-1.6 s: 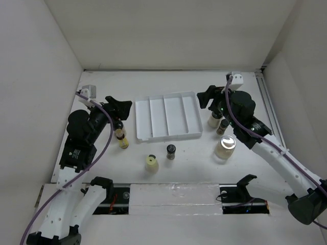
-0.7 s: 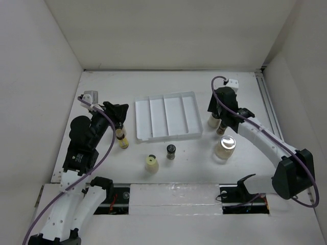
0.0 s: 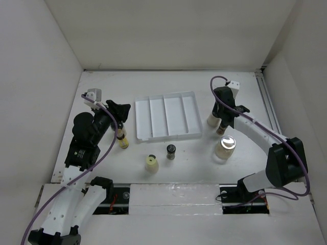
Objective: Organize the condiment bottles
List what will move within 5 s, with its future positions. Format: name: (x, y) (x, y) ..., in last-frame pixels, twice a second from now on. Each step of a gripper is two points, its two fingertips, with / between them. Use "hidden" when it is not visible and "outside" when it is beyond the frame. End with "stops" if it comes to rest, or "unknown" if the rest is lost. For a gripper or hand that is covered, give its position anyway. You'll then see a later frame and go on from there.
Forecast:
black-capped white powder bottle: (215, 117) (182, 111) (150, 104) (143, 103) stops
black-capped brown powder bottle: (120, 129) (120, 129) (120, 129) (120, 129) (120, 129) (120, 129) (120, 129) (119, 129) (116, 106) (128, 107) (138, 116)
robot's left gripper: (121, 104)/(129, 104) (118, 104)/(126, 103) (112, 105)/(120, 103) (110, 105)/(118, 103) (105, 110)/(114, 106) (108, 116)/(115, 113) (110, 120)/(117, 117) (112, 120)/(116, 118) (102, 104)/(107, 102) (120, 100)/(124, 98) (130, 107)/(134, 105)
robot's right gripper: (218, 106)/(223, 108) (181, 86)/(186, 87) (147, 94)/(151, 93) (140, 92)/(144, 90) (139, 95)/(144, 93) (146, 93)/(159, 90) (160, 103)/(173, 101) (159, 105)/(172, 103) (159, 105)/(171, 103) (160, 106)/(172, 104) (161, 107)/(174, 105)

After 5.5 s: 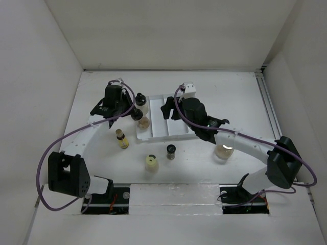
yellow-labelled oil bottle: (122, 139) (122, 139) (122, 139) (122, 139) (121, 139) (130, 116) (156, 89) (161, 93) (159, 101) stops
robot's left gripper: (132, 109)/(135, 108) (129, 110)/(141, 106) (115, 93)/(129, 89) (89, 106)/(103, 100) (91, 108)/(104, 102) (92, 108)/(105, 102) (95, 107)/(108, 102) (98, 106)/(111, 101) stops
robot's right gripper: (161, 107)/(174, 105) (161, 107)/(174, 105) (156, 109)/(156, 109) (121, 139)/(133, 128) (117, 136)/(122, 131) (123, 121)/(127, 118) (166, 66)/(171, 64) (159, 91)/(164, 89) (156, 94)/(160, 92) (158, 91)/(168, 88) (217, 107)/(231, 113)

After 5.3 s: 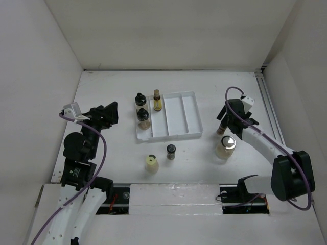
small brown spice jar: (223, 127) (211, 115) (197, 101) (191, 98) (189, 97) stops
small grey pepper jar: (171, 152) (171, 152) (171, 152) (171, 152) (171, 152) (171, 152) (171, 152) (176, 140) (185, 116) (190, 108) (191, 106)
robot's right gripper: (222, 116)/(235, 122) (217, 121)/(224, 124) (200, 100)/(207, 102) (187, 94)/(194, 95) (187, 91)/(194, 92) (187, 88)/(199, 89) (167, 149)/(180, 142) (167, 151)/(175, 147) (172, 123)/(180, 121) (190, 105)/(198, 106) (188, 103)/(196, 103)

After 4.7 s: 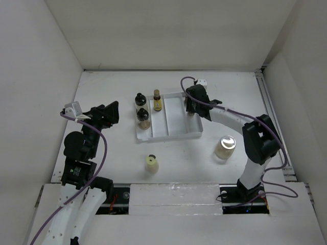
yellow-lidded shaker: (152, 163) (152, 163) (152, 163) (152, 163) (155, 157) (159, 151) (191, 119) (193, 120) stops
robot's right gripper: (189, 106)/(197, 106) (188, 103)/(196, 103) (187, 97)/(200, 98) (162, 134)/(172, 128) (145, 167)/(155, 155) (153, 150)/(161, 143) (192, 111)/(201, 111) (188, 115)/(201, 115) (206, 112)/(222, 117) (218, 136)/(234, 147) (225, 135)/(240, 145)

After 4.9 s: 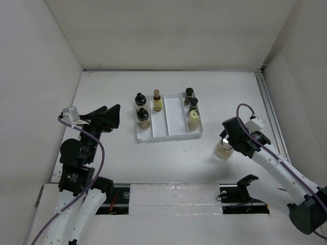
wide silver-lidded glass jar: (225, 148) (220, 146) (217, 145) (216, 146) (213, 139) (193, 121) (175, 102) stops
robot's left gripper: (105, 105)/(118, 104) (105, 106)/(118, 104) (105, 106)/(117, 104) (105, 106)/(117, 105) (104, 106)/(117, 105) (107, 105)/(119, 104) (110, 106)/(122, 103) (111, 105)/(124, 103) (111, 106)/(125, 103) (110, 105)/(128, 101) (110, 104)/(128, 100)
robot's right gripper: (226, 135)/(242, 146) (214, 136)/(231, 144) (211, 138)/(227, 144) (212, 140)/(225, 145) (210, 137)/(224, 141) (186, 119)/(200, 119) (170, 101)/(182, 98) (169, 98)/(181, 95) (169, 100)/(180, 97) (168, 88)/(184, 84) (214, 90)/(233, 92)

